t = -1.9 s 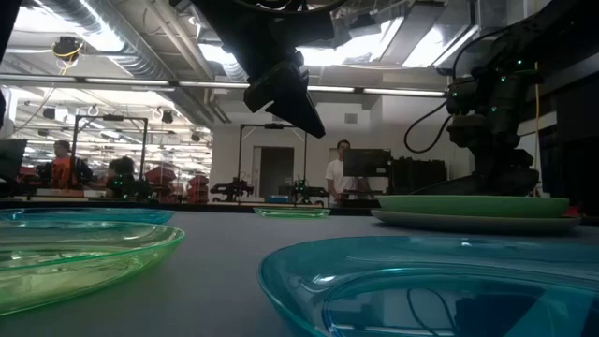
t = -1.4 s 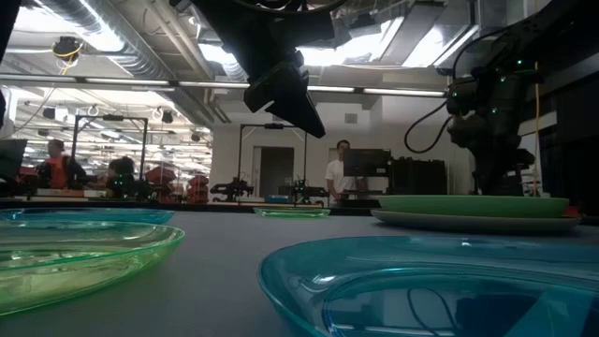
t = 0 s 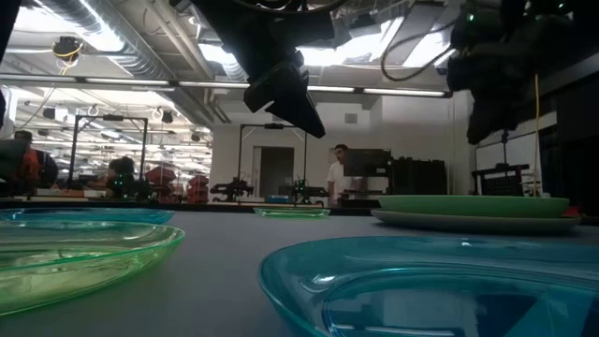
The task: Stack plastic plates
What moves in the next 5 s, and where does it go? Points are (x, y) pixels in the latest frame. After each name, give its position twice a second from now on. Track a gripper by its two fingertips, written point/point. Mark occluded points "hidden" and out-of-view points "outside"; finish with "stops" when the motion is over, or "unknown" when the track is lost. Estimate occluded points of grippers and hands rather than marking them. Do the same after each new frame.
robot's right gripper: (470, 146)/(471, 151) (514, 135)/(509, 141) outside outside outside outside outside outside outside outside outside

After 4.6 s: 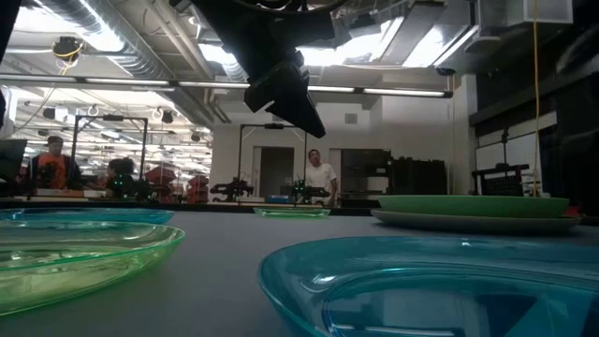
cream plastic plate: hidden (585, 168) (517, 165) (475, 166) (468, 170) (472, 176) (474, 183) (477, 189) hidden hidden hidden
robot's left gripper: (322, 131)/(323, 135) (322, 131)/(323, 135) (323, 131)/(323, 135) (323, 131)/(323, 135) (323, 131)/(323, 135) (323, 131)/(323, 135) (323, 131)/(323, 135) (323, 131)/(323, 135) (323, 131)/(323, 135) (323, 131)/(323, 135) (317, 146)/(320, 148)
robot's right gripper: outside (591, 201)/(591, 201) (487, 165)/(487, 165) (470, 172)/(470, 172) (482, 177)/(482, 177) (484, 191)/(484, 191) (485, 198)/(485, 198) (485, 198)/(485, 198) (483, 197)/(486, 199) (483, 196)/(487, 199) (476, 195)/(479, 197)

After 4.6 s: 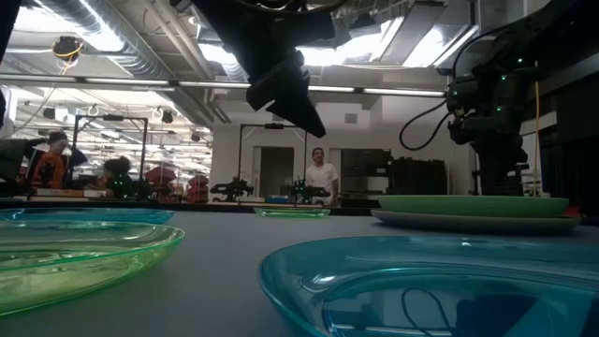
robot's left gripper: (322, 131)/(323, 135) (313, 150)/(315, 152) (284, 161)/(289, 161) (262, 168)/(267, 167) (256, 174)/(261, 173) (247, 188)/(253, 186) (250, 191)/(256, 190) (254, 190)/(260, 188) (252, 209)/(259, 207) (257, 214)/(263, 212) (257, 219)/(263, 217)
robot's right gripper: (483, 196)/(487, 199) (469, 193)/(473, 196) (464, 192)/(468, 194) stops

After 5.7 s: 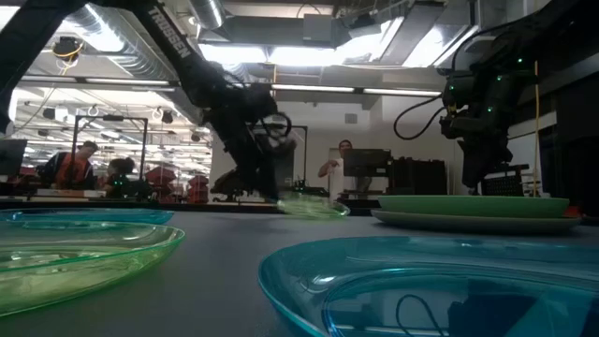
transparent green plate: (313, 207) (335, 164) (354, 151) (360, 146) (360, 144) (370, 134) (372, 132) (371, 133) (371, 133) (372, 138) (399, 152)
robot's left gripper: (277, 200)/(277, 200) (302, 154)/(302, 154) (316, 144)/(316, 144) (319, 137)/(319, 137) (319, 135)/(319, 135) (330, 123)/(330, 123) (330, 123)/(330, 123) (330, 123)/(330, 123) (330, 123)/(330, 123) (329, 124)/(335, 121) (329, 125)/(336, 121)
robot's right gripper: (464, 192)/(468, 194) (459, 174)/(462, 177) (429, 137)/(432, 142) (404, 118)/(407, 124) (398, 118)/(402, 122) (391, 127)/(395, 131) (387, 125)/(390, 130) (388, 127)/(389, 128) (388, 127)/(389, 128) (389, 128)/(389, 128) (415, 139)/(415, 139)

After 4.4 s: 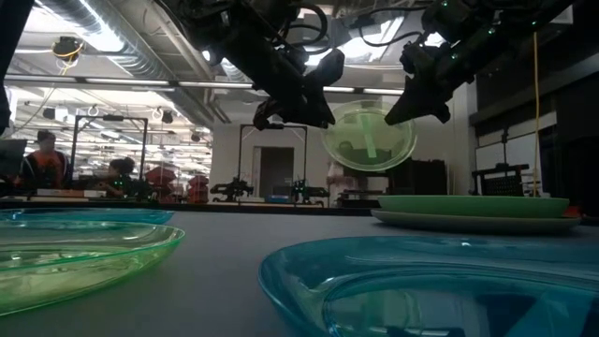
transparent green plate: (369, 136) (387, 149) (446, 166) (456, 172) (465, 179) (471, 183) (471, 186) hidden hidden hidden hidden
robot's left gripper: (329, 124)/(334, 121) (329, 125)/(336, 121) (329, 125)/(335, 121) (329, 125)/(335, 121) (329, 125)/(335, 121) (329, 125)/(335, 121) (329, 125)/(335, 121) (329, 125)/(335, 122) (325, 133)/(331, 131) (313, 133)/(318, 131) (245, 140)/(248, 139)
robot's right gripper: (388, 127)/(388, 127) (406, 136)/(406, 136) (455, 152)/(455, 152) (471, 161)/(471, 161) (469, 176)/(469, 176) (468, 177)/(468, 177) (467, 176)/(469, 179) (469, 179)/(472, 183) (479, 187)/(483, 187) stops

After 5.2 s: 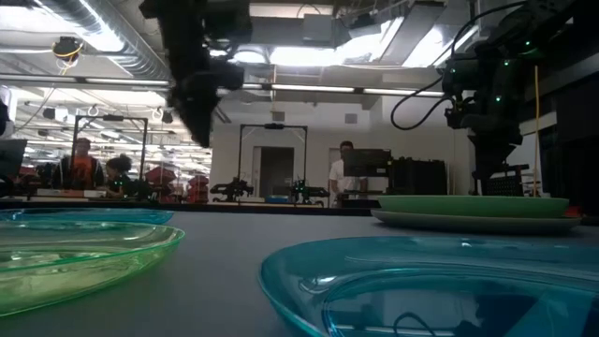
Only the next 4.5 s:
transparent blue plate: (82, 218) (82, 218) (82, 218) (82, 218) (83, 212) (84, 198) (177, 194) (270, 190) (307, 152) (329, 116)
robot's left gripper: (206, 148)/(209, 147) (165, 158)/(166, 158) (105, 202)/(103, 201) (97, 211)/(95, 211) (96, 223)/(94, 223) (95, 224)/(95, 224) (165, 200)/(165, 200) (232, 176)/(232, 176) (270, 144)/(270, 144) (288, 122)/(288, 122)
robot's right gripper: (479, 187)/(483, 188) (475, 185)/(478, 187) (475, 185)/(478, 187) (475, 185)/(478, 187) (475, 185)/(478, 187) (474, 185)/(478, 187) (445, 167)/(447, 172) (398, 133)/(399, 139) (371, 105)/(374, 111) (367, 98)/(370, 103)

